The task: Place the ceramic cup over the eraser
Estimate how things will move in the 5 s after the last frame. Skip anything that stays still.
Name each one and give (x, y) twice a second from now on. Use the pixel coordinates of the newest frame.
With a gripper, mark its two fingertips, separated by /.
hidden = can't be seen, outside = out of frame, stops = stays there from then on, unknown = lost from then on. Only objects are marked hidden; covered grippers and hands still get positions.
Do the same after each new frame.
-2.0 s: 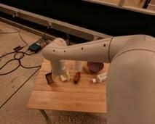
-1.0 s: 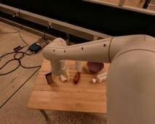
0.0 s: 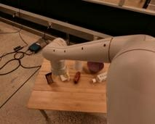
robot's right gripper: (54, 82)/(69, 80) (54, 82)/(69, 80) (54, 82)/(69, 80) (54, 82)/(69, 80) (57, 81)/(71, 79) (65, 76)/(78, 76) (69, 70)/(81, 70) (70, 67)/(82, 67) (71, 64)/(83, 64) (71, 63)/(82, 63) (72, 62)/(83, 61)

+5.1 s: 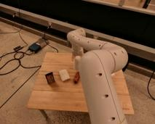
white cup: (78, 63) (78, 63) (78, 63) (76, 63) (72, 63) (67, 63) (59, 65) (52, 69) (50, 71) (48, 74) (48, 76)
robot's right gripper: (72, 62)/(83, 61) (74, 62)/(80, 62) (77, 62)/(78, 62) (76, 60)/(77, 60) (71, 60)/(72, 60) (66, 60)/(67, 60) (58, 61)/(59, 61) (51, 65)/(52, 64) (47, 67)/(48, 67) (46, 70)/(47, 69) (46, 71)/(47, 71)

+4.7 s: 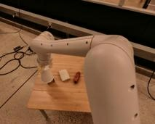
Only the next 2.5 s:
white cup: (47, 75) (48, 76) (50, 77) (51, 77) (51, 80) (51, 82)
robot's right gripper: (45, 71)/(46, 70) (46, 72)/(47, 71) (45, 74)/(51, 70) (42, 78)/(55, 69) (42, 78)/(55, 69) (44, 75)/(58, 67)

